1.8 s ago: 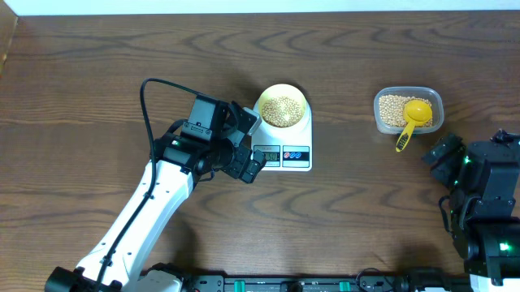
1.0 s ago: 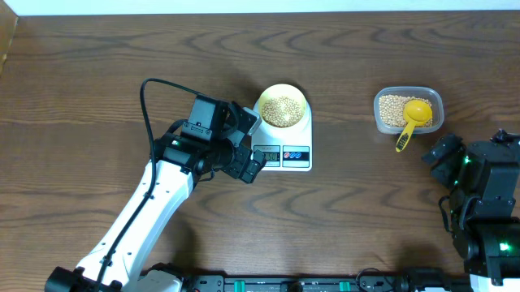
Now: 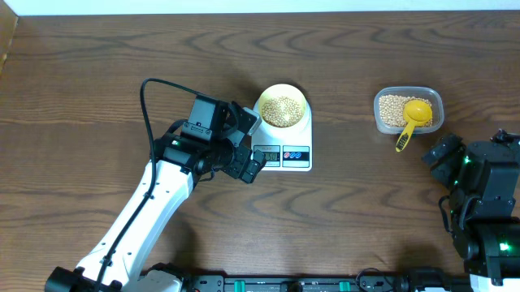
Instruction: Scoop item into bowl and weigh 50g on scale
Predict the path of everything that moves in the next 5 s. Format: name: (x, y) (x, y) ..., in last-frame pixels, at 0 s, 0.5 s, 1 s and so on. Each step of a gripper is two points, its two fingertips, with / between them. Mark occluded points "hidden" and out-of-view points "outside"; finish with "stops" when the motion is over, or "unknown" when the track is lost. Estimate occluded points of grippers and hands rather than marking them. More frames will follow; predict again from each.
robot's right gripper: (444, 137)/(483, 169) (444, 137)/(483, 169) (444, 137)/(483, 169) (444, 137)/(483, 169) (444, 137)/(483, 169) (444, 137)/(483, 169) (443, 140)/(482, 173) (442, 146)/(479, 177) (427, 151)/(462, 172) (420, 155)/(457, 170) (417, 156)/(458, 169)

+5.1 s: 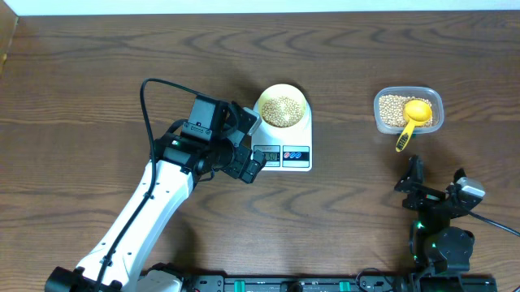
robot's right gripper: (415, 156)/(457, 169) (405, 159)/(451, 165) (401, 159)/(446, 164) stops

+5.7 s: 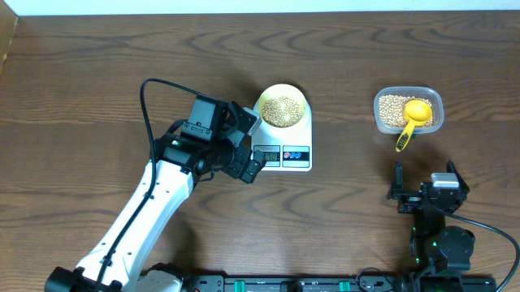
robot's left gripper: (233, 143)/(265, 163) (233, 143)/(265, 163) (233, 143)/(265, 163) (233, 143)/(265, 163) (233, 143)/(265, 163) (233, 143)/(265, 163) (233, 143)/(264, 163) (234, 136)/(266, 156) (206, 118)/(244, 137) (160, 119)/(206, 130) (123, 132)/(172, 130)

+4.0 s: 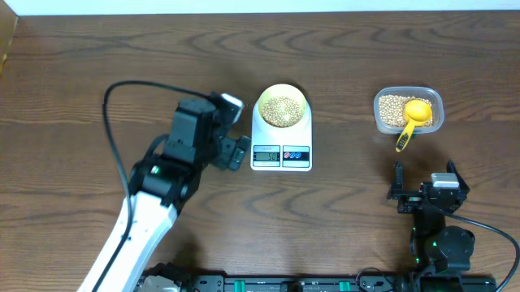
robot's left gripper: (206, 118)/(244, 137) (160, 119)/(206, 130) (123, 132)/(172, 130) (117, 145)/(165, 139) (117, 154)/(163, 146) (117, 160)/(163, 151) (126, 164)/(168, 155) (141, 168)/(182, 162) stops

